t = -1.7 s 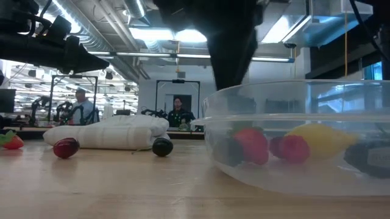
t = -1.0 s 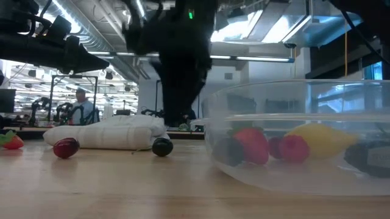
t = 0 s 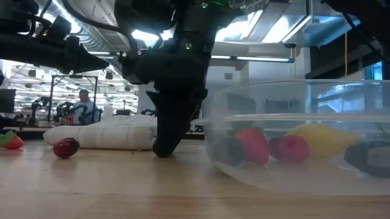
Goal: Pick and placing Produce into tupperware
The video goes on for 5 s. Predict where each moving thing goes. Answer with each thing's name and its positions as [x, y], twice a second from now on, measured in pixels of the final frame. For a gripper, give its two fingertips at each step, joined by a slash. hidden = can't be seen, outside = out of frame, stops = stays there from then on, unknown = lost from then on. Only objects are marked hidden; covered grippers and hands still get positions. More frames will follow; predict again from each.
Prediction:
black grape: [162, 147] [162, 147] [173, 125] [213, 98] [262, 89] [268, 106] [273, 123] [266, 145] [261, 145] stops
clear plastic container: [311, 137] [311, 137] [311, 137] [311, 137] [311, 137] [311, 137] [311, 137] [307, 137] [300, 137] stops
robot's right gripper: [160, 164]/[165, 160] [158, 163]/[162, 161] [170, 158]/[174, 157] [211, 93]/[213, 97] [268, 112]/[269, 116] [279, 139]/[279, 139] [271, 138]/[271, 138] [259, 124]/[259, 121] [238, 44]/[238, 49] [246, 32]/[243, 42] [279, 60]/[269, 68]

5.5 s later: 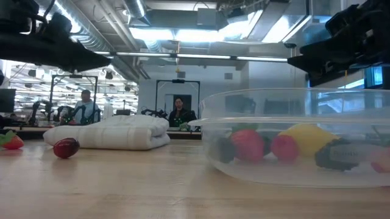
robot's left gripper: [110, 63]/[110, 62] [104, 49]/[98, 46] [109, 70]/[99, 67] [110, 71]/[98, 67] [109, 91]/[100, 87] [101, 94]/[92, 88] [96, 103]/[88, 100] [98, 105]/[87, 98] [101, 108]/[88, 101] [85, 143]/[64, 145] [89, 150]/[67, 158]
robot's right gripper: [297, 56]/[286, 65] [291, 61]/[283, 68] [289, 63]/[282, 69] [291, 76]/[284, 80] [296, 95]/[290, 102] stops

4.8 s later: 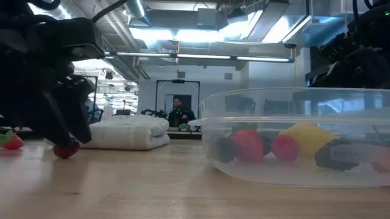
dark red grape: [66, 148] [66, 148] [66, 148] [66, 148] [64, 147] [128, 94] [200, 38] [247, 56] [245, 103] [242, 107] [215, 138]
robot's left gripper: [91, 140]/[70, 145] [87, 155]/[66, 163] [75, 160]/[56, 167] [74, 161]/[55, 168] [70, 162]/[55, 167] [88, 146]/[78, 148] [212, 38]/[210, 35] [258, 61]/[258, 58] [255, 103]/[255, 102] [255, 103]/[254, 103] [223, 63]/[214, 53]

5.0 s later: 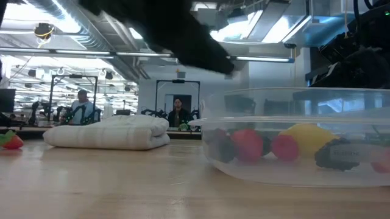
red raspberry: hidden hidden hidden hidden hidden hidden hidden [104, 85] [151, 68] [231, 38] [251, 63]
robot's left gripper: [230, 68]/[223, 60] [107, 54]/[70, 21] [16, 84]/outside outside outside outside outside [47, 128]/[24, 131] [198, 58]/[193, 60] [243, 36]/[241, 37] [253, 75]/[249, 79]

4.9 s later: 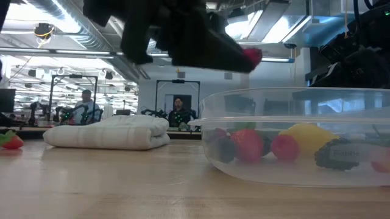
red raspberry: [252, 58] [249, 83] [250, 91] hidden hidden hidden hidden hidden hidden hidden hidden
robot's left gripper: [253, 66]/[250, 69] [251, 101]/[246, 107] [253, 99]/[248, 105] [254, 98]/[247, 106] [221, 74]/[213, 76] [96, 78]/[96, 73] [44, 84]/[53, 83] outside/[1, 117] outside outside outside

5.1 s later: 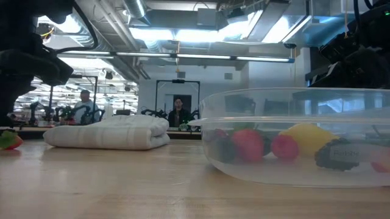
strawberry with green leaves: [10, 141] [24, 134] [101, 89] [213, 40] [266, 62] [283, 91] [276, 108] [270, 125] [266, 135] hidden hidden
clear plastic container: [300, 137] [300, 137] [300, 137] [300, 137] [300, 137] [300, 137] [300, 137] [300, 137] [263, 136] [172, 133] [172, 133]
robot's left gripper: outside outside [93, 81]/[93, 81] [206, 26]/[206, 26] [248, 53]/[248, 53] [246, 98]/[246, 98] [241, 102]/[241, 102] [241, 103]/[241, 101] [215, 102]/[215, 98] [170, 80]/[172, 77] [152, 35]/[154, 28]

